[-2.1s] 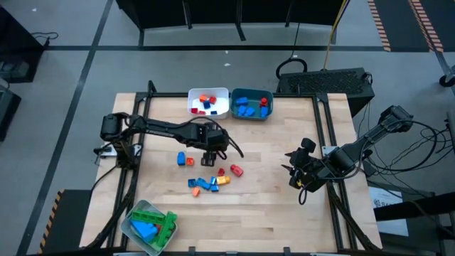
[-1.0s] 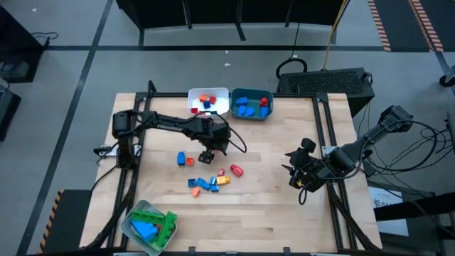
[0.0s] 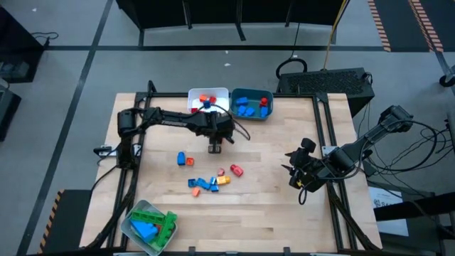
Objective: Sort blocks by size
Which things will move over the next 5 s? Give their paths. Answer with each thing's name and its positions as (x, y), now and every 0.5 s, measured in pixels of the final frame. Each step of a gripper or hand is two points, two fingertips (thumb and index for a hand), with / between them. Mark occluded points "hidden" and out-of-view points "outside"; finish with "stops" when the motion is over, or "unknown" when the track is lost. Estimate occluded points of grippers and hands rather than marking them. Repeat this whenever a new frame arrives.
large red block: (237, 171) (237, 171) (237, 171) (237, 171) hidden hidden hidden hidden (244, 103) stops
operator's hand: outside outside (185, 251)/(181, 247) outside outside outside outside outside (229, 250)/(227, 243) outside outside
robot's left gripper: (220, 133)/(220, 138) (222, 104)/(224, 110) (209, 96)/(214, 104) (226, 128)/(225, 138) (242, 162)/(236, 173) (240, 166)/(233, 175) (241, 167)/(237, 172) (251, 120)/(251, 126) (245, 96)/(247, 104) (241, 137)/(239, 149) (231, 176)/(228, 189)

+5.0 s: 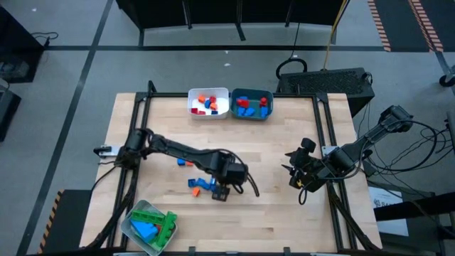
large yellow block: hidden hidden hidden hidden hidden (247, 90) (250, 102) (256, 114) stops
robot's left gripper: (231, 176)/(228, 189) (227, 175)/(226, 188) (217, 171)/(217, 184) (220, 173)/(219, 182) (231, 164)/(231, 170) (251, 96)/(253, 102) (246, 96)/(249, 104) (235, 137)/(234, 148) (215, 146)/(219, 155) (211, 161)/(218, 168) (209, 167)/(214, 172)

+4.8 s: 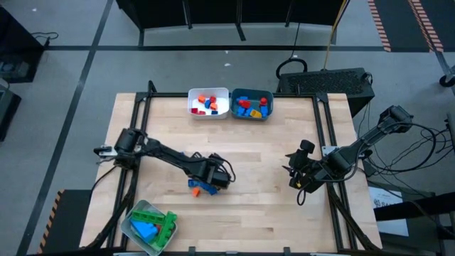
robot's left gripper: (208, 165)/(215, 172) (212, 163)/(214, 167) (203, 99)/(206, 102) (202, 95)/(206, 98) (199, 114)/(205, 123) (177, 140)/(186, 145) (178, 156)/(188, 159) (177, 155)/(185, 158) (185, 155)/(191, 157) (209, 141)/(214, 145) (219, 142)/(226, 149)

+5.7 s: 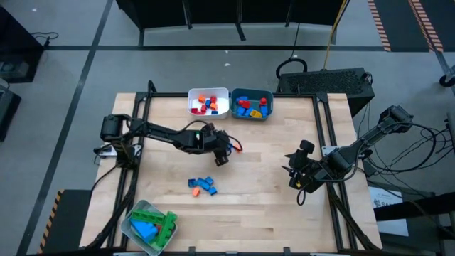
large blue block: (230, 147) hidden hidden hidden hidden (245, 125) hidden hidden (235, 109) stops
small orange block: (237, 148) (238, 148) (238, 147) (238, 147) (241, 147) (252, 148) (252, 148) (252, 148) hidden hidden (257, 137)
robot's left gripper: (224, 138)/(228, 147) (228, 141)/(228, 151) (229, 137)/(228, 147) (230, 141)/(227, 151) (228, 143)/(227, 149) (249, 109)/(251, 116) (243, 95)/(246, 100) (245, 100)/(252, 111) (252, 132)/(258, 144) (249, 137)/(256, 148) (252, 140)/(256, 148)

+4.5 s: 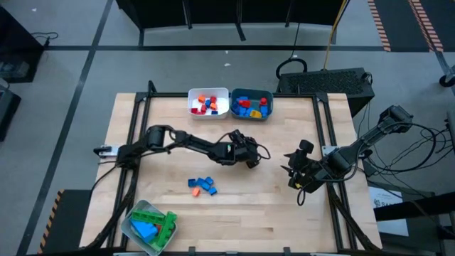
robot's left gripper: (249, 137)/(256, 148) (252, 140)/(256, 148) (259, 144)/(259, 145) (267, 136)/(269, 141) (264, 128)/(269, 138) (262, 129)/(268, 139) (259, 129)/(264, 138) (260, 133)/(263, 138) (259, 133)/(264, 142) (264, 129)/(269, 139) (264, 127)/(269, 137)

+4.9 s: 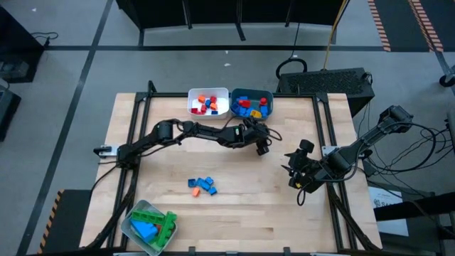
robot's left gripper: (264, 127)/(269, 137) (265, 132)/(268, 139) (270, 137)/(272, 141) (232, 107)/(235, 110) (207, 99)/(211, 102) (209, 102)/(216, 109) (219, 160)/(222, 171) (215, 180)/(219, 191) (213, 189)/(218, 199) (212, 193)/(214, 199) (217, 181)/(220, 187)

